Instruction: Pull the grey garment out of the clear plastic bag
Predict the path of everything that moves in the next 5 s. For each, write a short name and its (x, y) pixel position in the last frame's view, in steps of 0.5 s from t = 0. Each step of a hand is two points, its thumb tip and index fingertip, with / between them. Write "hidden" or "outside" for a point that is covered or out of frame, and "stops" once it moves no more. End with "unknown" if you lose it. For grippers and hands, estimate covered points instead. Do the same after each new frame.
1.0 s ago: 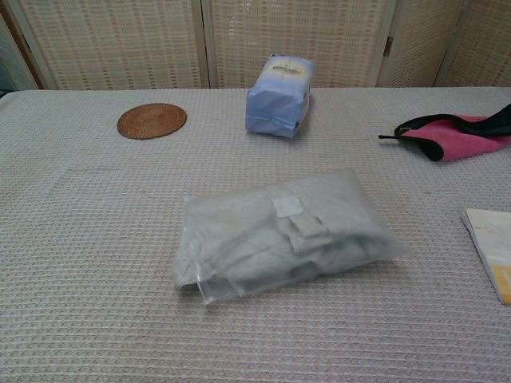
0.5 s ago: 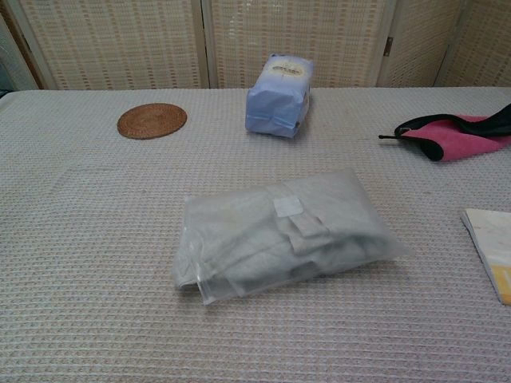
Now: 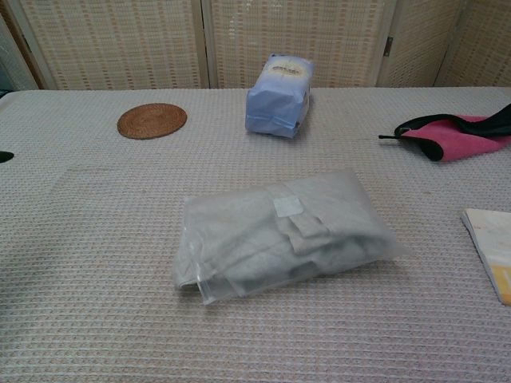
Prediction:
left robot hand: outside (93, 302)/(96, 281) (149, 299)/(152, 280) (174, 294)/(177, 276) (190, 289)/(193, 274) (193, 284)/(190, 277) (200, 290)/(197, 282) (199, 281)/(196, 274) (197, 275)/(194, 267) (198, 271)/(195, 264) (197, 266)/(194, 260)
right robot hand: outside outside outside outside outside outside outside (442, 249)/(441, 227) (416, 260)/(418, 241) (400, 257)/(405, 243) (394, 247)/(400, 241)

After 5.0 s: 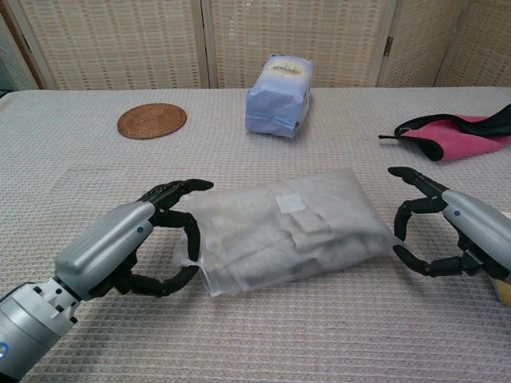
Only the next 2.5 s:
grey garment: (284, 230) (292, 228) (286, 237) (239, 235) (210, 231) (200, 230)
clear plastic bag: (287, 230) (298, 227) (352, 215) (416, 181) (444, 177) (448, 189)
left robot hand: (197, 266)/(194, 260) (184, 252)/(180, 246) (132, 219)/(129, 214) (79, 208)/(75, 202) (47, 201)/(58, 159) outside
right robot hand: (394, 247)/(400, 241) (409, 235)/(414, 229) (470, 187)/(477, 180) outside outside outside

